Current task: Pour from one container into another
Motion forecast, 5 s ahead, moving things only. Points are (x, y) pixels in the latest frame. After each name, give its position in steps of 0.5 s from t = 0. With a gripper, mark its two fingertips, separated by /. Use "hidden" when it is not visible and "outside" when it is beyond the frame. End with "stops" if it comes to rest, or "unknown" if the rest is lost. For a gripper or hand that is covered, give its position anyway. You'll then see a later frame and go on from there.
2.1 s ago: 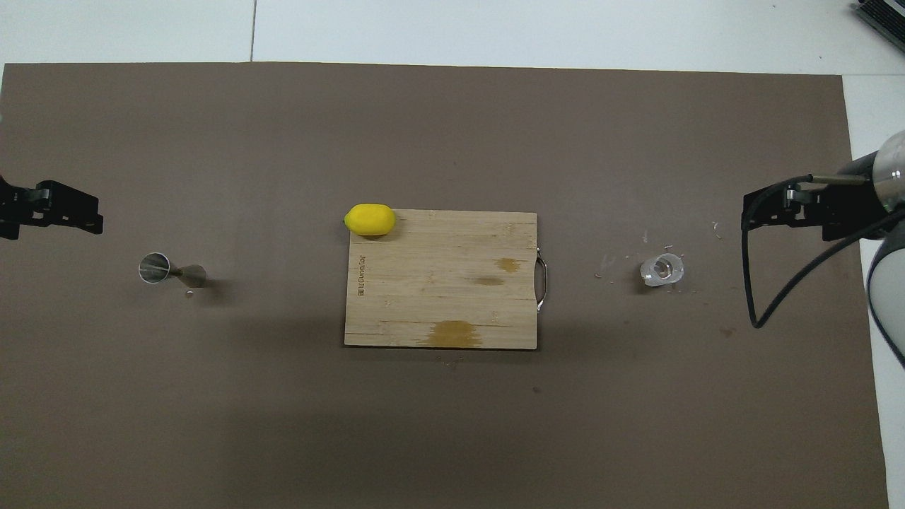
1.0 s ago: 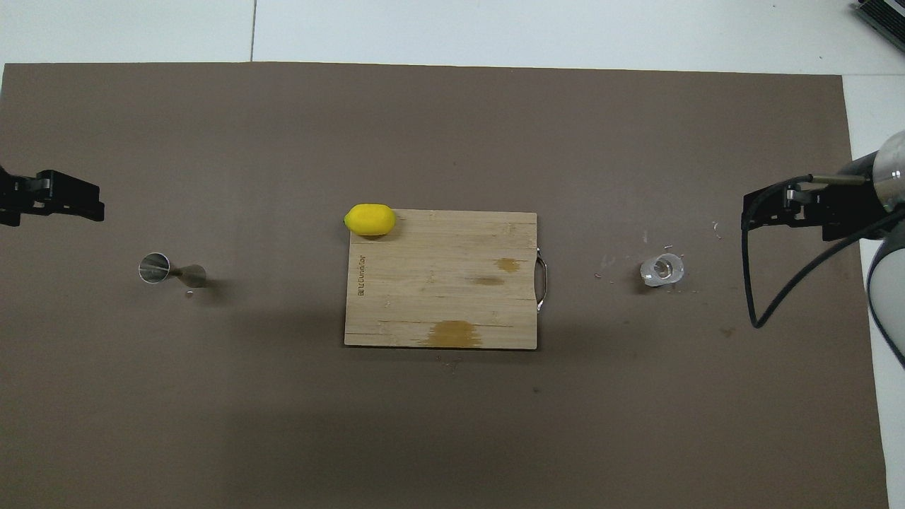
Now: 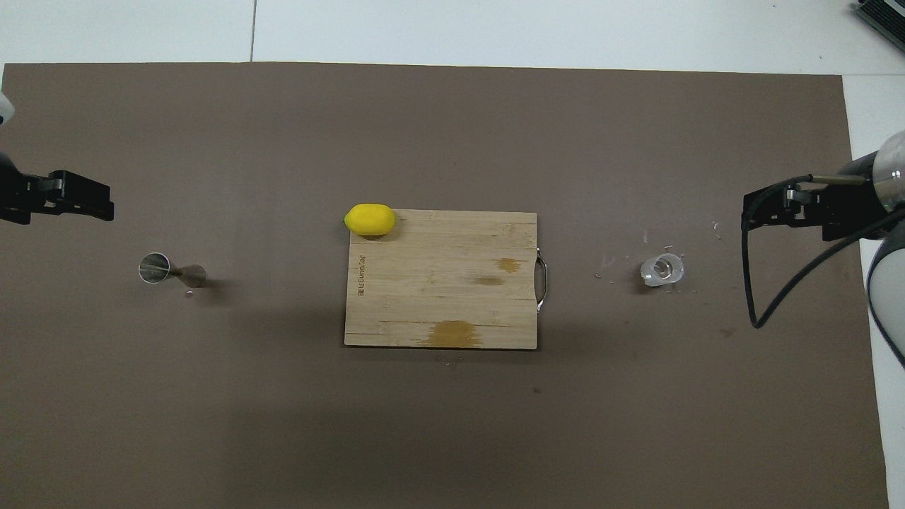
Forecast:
robot's left gripper: (84, 215)/(6, 223) (42, 214)/outside (65, 222)/(32, 208) (77, 254)/(72, 221) (123, 284)/(128, 236) (133, 279)/(132, 226) (138, 288)/(140, 233) (156, 299)/(159, 245) (158, 297)/(161, 243) (165, 286)/(167, 253) (172, 280)/(174, 250)

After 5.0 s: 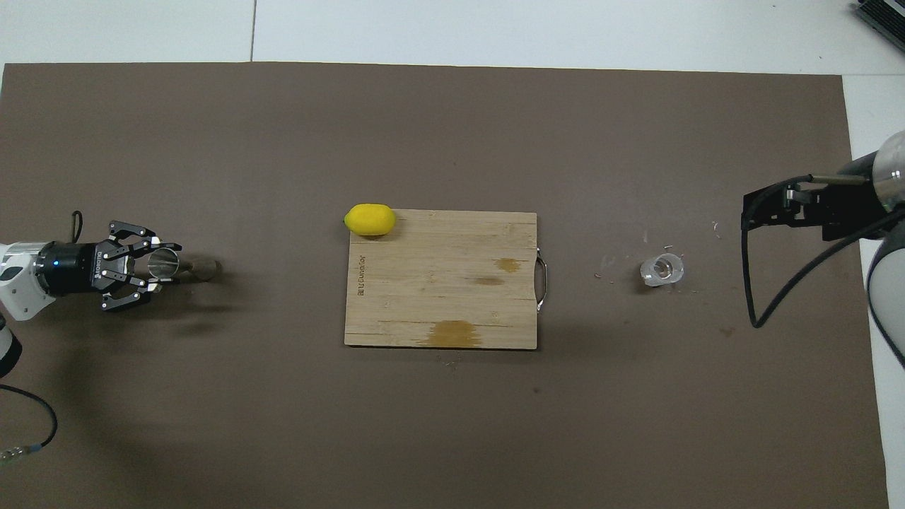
metal jigger: (181, 266) (237, 244) (310, 235) (392, 236) (460, 245) (496, 264) stops
robot's left gripper: (175, 278)/(177, 248) (245, 252)/(250, 220) (315, 247)/(320, 215) (395, 249)/(397, 217) (483, 253)/(477, 222) (516, 282)/(509, 253) (518, 283)/(510, 254) (516, 281)/(506, 251) (504, 285)/(486, 237) (491, 290)/(472, 241) (439, 298)/(422, 247)

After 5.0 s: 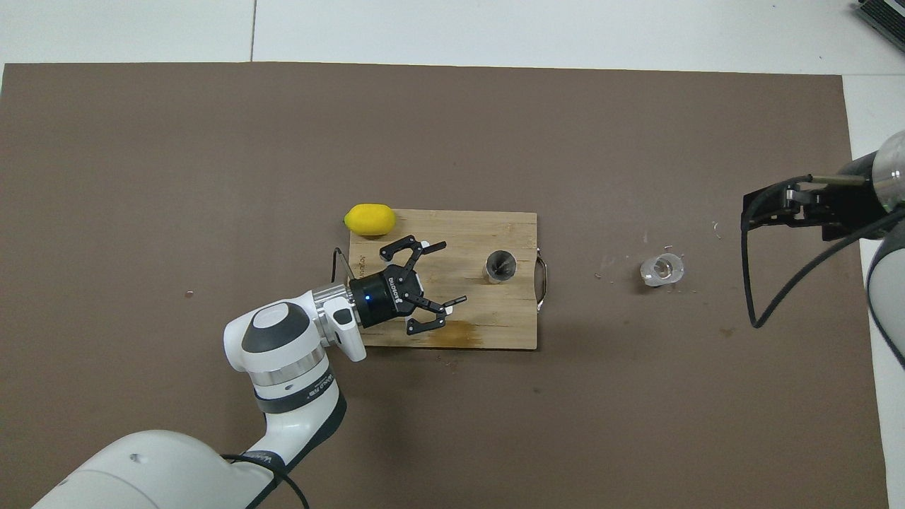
robot's left gripper: (442, 297)/(424, 247) (367, 306)/(359, 254) (226, 313)/(231, 258) (70, 289)/(90, 232) (16, 265)/(33, 208) (29, 243)/(5, 193) (76, 250)/(18, 234) (60, 250)/outside (46, 243)/outside (38, 227)/outside (44, 228)/outside
robot's right gripper: (823, 230)/(746, 221) (820, 230)/(744, 222) (819, 230)/(742, 222) (814, 235)/(739, 216) (753, 244)/(705, 190) (716, 229)/(698, 164) (732, 223)/(723, 166) (726, 237)/(720, 182) (713, 239)/(709, 187) (712, 244)/(709, 193) (717, 255)/(713, 206)

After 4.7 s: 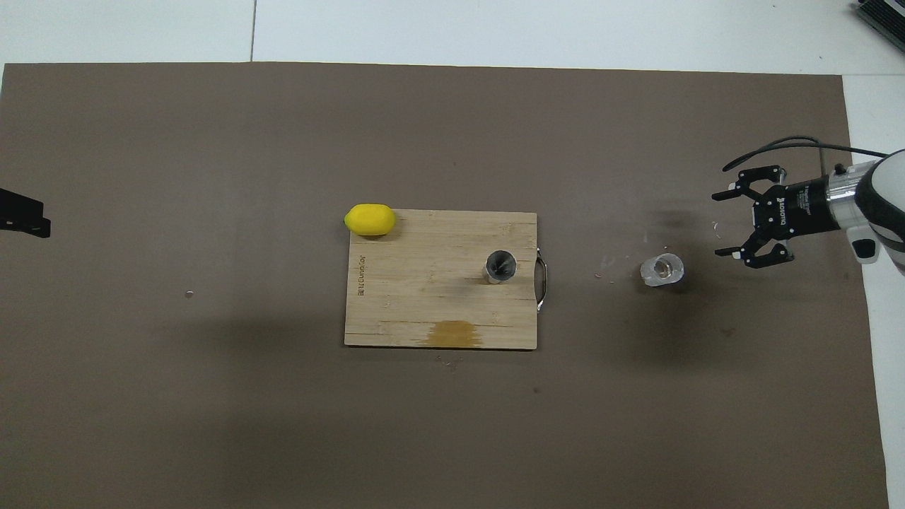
clear shot glass: (662, 270) (662, 270) (662, 270) (662, 270) (662, 270) (662, 270) (662, 270) (660, 267) (660, 260) (639, 243) (588, 229)
robot's left gripper: (39, 227)/outside (45, 228)/outside (47, 236)/outside (51, 237)/outside (81, 235)/(5, 240) (145, 238)/(68, 233) (132, 237)/(54, 233) (112, 240)/(34, 239) (82, 247)/(1, 249) (81, 253)/outside (87, 256)/(6, 257)
robot's right gripper: (718, 249)/(715, 199) (713, 260)/(709, 212) (695, 275)/(689, 227) (682, 283)/(675, 235) (671, 285)/(665, 237) (669, 287)/(663, 240) (663, 282)/(660, 240) (654, 281)/(651, 241) (653, 271)/(651, 245) (633, 256)/(631, 228) (580, 246)/(575, 217)

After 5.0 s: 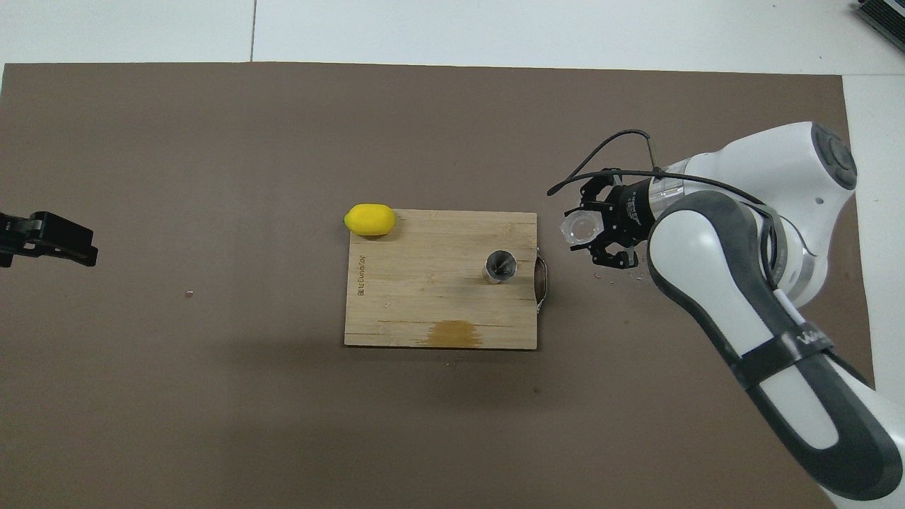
clear shot glass: (583, 228) (558, 235) (538, 244) (532, 253) hidden hidden hidden hidden (618, 223) (636, 232) (641, 247)
robot's right gripper: (577, 245)/(572, 216) (545, 253)/(538, 225) (539, 265)/(528, 237) (532, 266)/(519, 239) (532, 267)/(517, 241) (534, 267)/(519, 241) (533, 268)/(520, 241) (548, 263)/(538, 235) (607, 243)/(604, 214) (626, 248)/(625, 221) (632, 262)/(632, 236)

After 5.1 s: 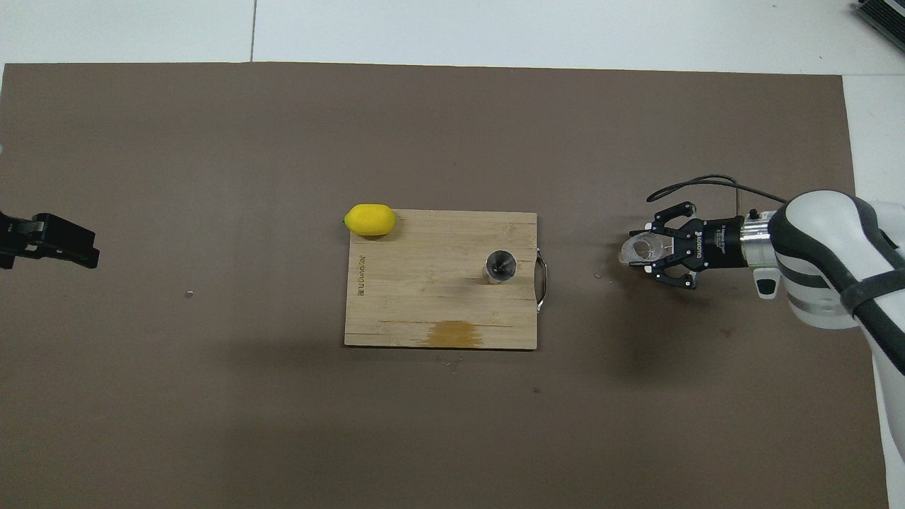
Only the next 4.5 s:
robot's right gripper: (631, 265)/(632, 240) (643, 272)/(644, 222) (682, 279)/(672, 227) (698, 276)/(662, 234) (739, 247)/(679, 224) (781, 232)/(709, 219) (799, 236)/(723, 223) (817, 236)/(739, 222) (817, 235)/(740, 221) (812, 243)/(738, 230)

